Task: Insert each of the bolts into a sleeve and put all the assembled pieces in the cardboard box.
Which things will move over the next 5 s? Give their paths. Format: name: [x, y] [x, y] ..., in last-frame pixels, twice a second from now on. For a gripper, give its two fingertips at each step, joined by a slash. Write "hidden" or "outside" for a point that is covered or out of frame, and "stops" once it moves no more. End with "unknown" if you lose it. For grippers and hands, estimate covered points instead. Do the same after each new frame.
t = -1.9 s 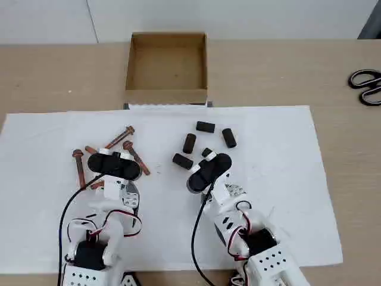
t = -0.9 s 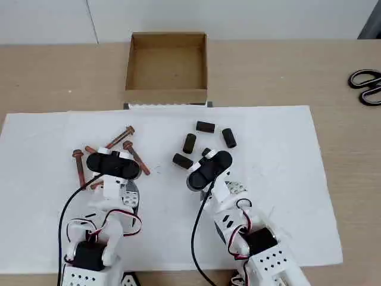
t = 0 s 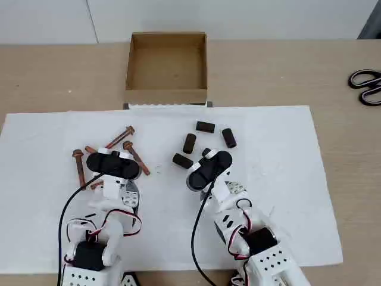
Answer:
left gripper: [123, 177]/[129, 178] [123, 177]/[129, 178] [123, 177]/[129, 178] [123, 177]/[129, 178] [123, 177]/[129, 178] [123, 177]/[129, 178] [123, 177]/[129, 178] [125, 177]/[130, 178] [130, 177]/[136, 179] [124, 176]/[129, 177] [104, 164]/[109, 165]
right gripper: [203, 184]/[208, 181] [203, 184]/[208, 181] [203, 184]/[208, 181] [203, 184]/[208, 181] [203, 184]/[208, 181] [203, 184]/[208, 181] [217, 179]/[222, 176] [242, 171]/[248, 169] [262, 163]/[268, 163] [267, 159]/[273, 159] [263, 155]/[269, 155]

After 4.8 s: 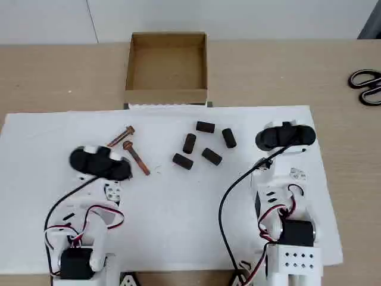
left gripper: [108, 172]/[114, 173] [97, 152]/[103, 152] [85, 132]/[92, 132] [85, 129]/[92, 129] [94, 137]/[100, 138] [97, 141]/[104, 142] [97, 142]/[104, 142] [97, 142]/[104, 142] [97, 142]/[104, 142] [97, 142]/[104, 142] [97, 138]/[103, 138]
right gripper: [266, 158]/[271, 158] [259, 151]/[266, 151] [253, 145]/[260, 144] [243, 138]/[251, 137] [230, 131]/[241, 130] [223, 127]/[237, 125] [222, 132]/[239, 129] [223, 138]/[239, 135] [224, 139]/[239, 136] [225, 139]/[238, 136] [228, 140]/[239, 138]

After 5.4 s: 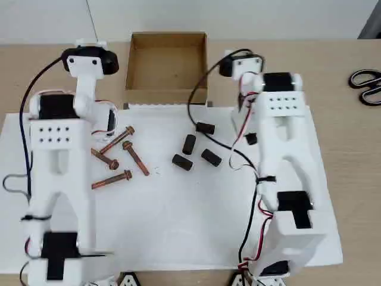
black cylindrical sleeve: [249, 135] [273, 144] [280, 158] [280, 161] [279, 162] [277, 169] [280, 161] stops
left gripper: [95, 122]/[102, 123] [96, 121]/[103, 122] [92, 130]/[103, 135] [100, 122]/[113, 130] [112, 122]/[125, 132] [111, 128]/[123, 138] [113, 132]/[124, 142] [113, 133]/[125, 142] [115, 133]/[125, 142] [117, 134]/[124, 141] [118, 135]/[124, 141]
right gripper: [243, 134]/[255, 132] [267, 142]/[280, 142] [274, 157]/[286, 157] [274, 159]/[286, 159] [273, 160]/[286, 161] [271, 167]/[283, 167] [274, 160]/[287, 160] stops

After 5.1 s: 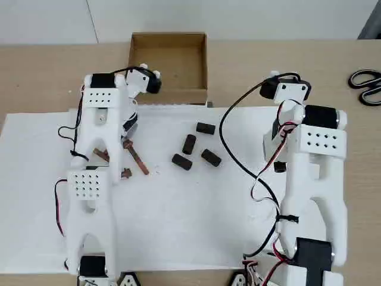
black cylindrical sleeve: [280, 161] hidden hidden [251, 152] [213, 160] hidden [183, 176] [181, 177] stops
rusty bolt: [117, 142] hidden [105, 114] [105, 112] [128, 116] [137, 117] [158, 127] [164, 137] [163, 142] stops
left gripper: [118, 135]/[124, 141] [120, 104]/[126, 110] [105, 104]/[113, 109] [99, 100]/[109, 101] [116, 107]/[127, 102] [123, 110]/[136, 101] [144, 118]/[157, 110] [151, 128]/[164, 121] [151, 132]/[165, 126] stops
right gripper: [274, 160]/[287, 160] [264, 146]/[277, 144] [270, 150]/[283, 147] [245, 155]/[259, 150] [207, 163]/[220, 156] [183, 173]/[194, 164] [175, 179]/[186, 169] stops

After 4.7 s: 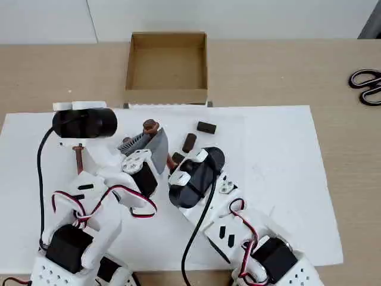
rusty bolt: [161, 144] [161, 144] [162, 147] [166, 152] [173, 160] [179, 164] [182, 163] [184, 167] [201, 162] hidden [221, 121]
left gripper: [149, 133]/[163, 127] [149, 133]/[163, 127] [151, 136]/[164, 130] [155, 142]/[169, 136] [164, 150]/[178, 145] [170, 153]/[184, 151] [173, 153]/[186, 153] [166, 148]/[186, 158] [133, 127]/[156, 130] [110, 131]/[116, 131] [98, 152]/[104, 151]
right gripper: [174, 181]/[185, 171] [173, 181]/[184, 171] [172, 181]/[183, 172] [172, 181]/[183, 172] [174, 182]/[186, 172] [177, 180]/[189, 171] [180, 178]/[191, 169] [178, 180]/[189, 170] [193, 174]/[205, 165] [214, 157]/[227, 150] [215, 127]/[227, 122]

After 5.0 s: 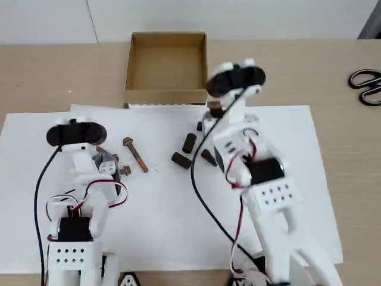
black cylindrical sleeve: hidden hidden hidden hidden [185, 74] [186, 73] hidden [197, 69] stops
rusty bolt: [221, 121] [203, 73] [190, 51] [191, 55] [177, 64] [178, 63] [189, 58] stops
left gripper: [98, 152]/[104, 151] [100, 156]/[106, 155] [102, 160]/[108, 159] stops
right gripper: [215, 127]/[227, 122] [199, 81]/[210, 76] [188, 60]/[198, 55] [188, 64]/[199, 59] [188, 64]/[207, 54] [198, 87]/[213, 82] [201, 116]/[217, 110] [199, 144]/[214, 136] [199, 153]/[214, 144] [200, 158]/[214, 148] [204, 160]/[216, 149]

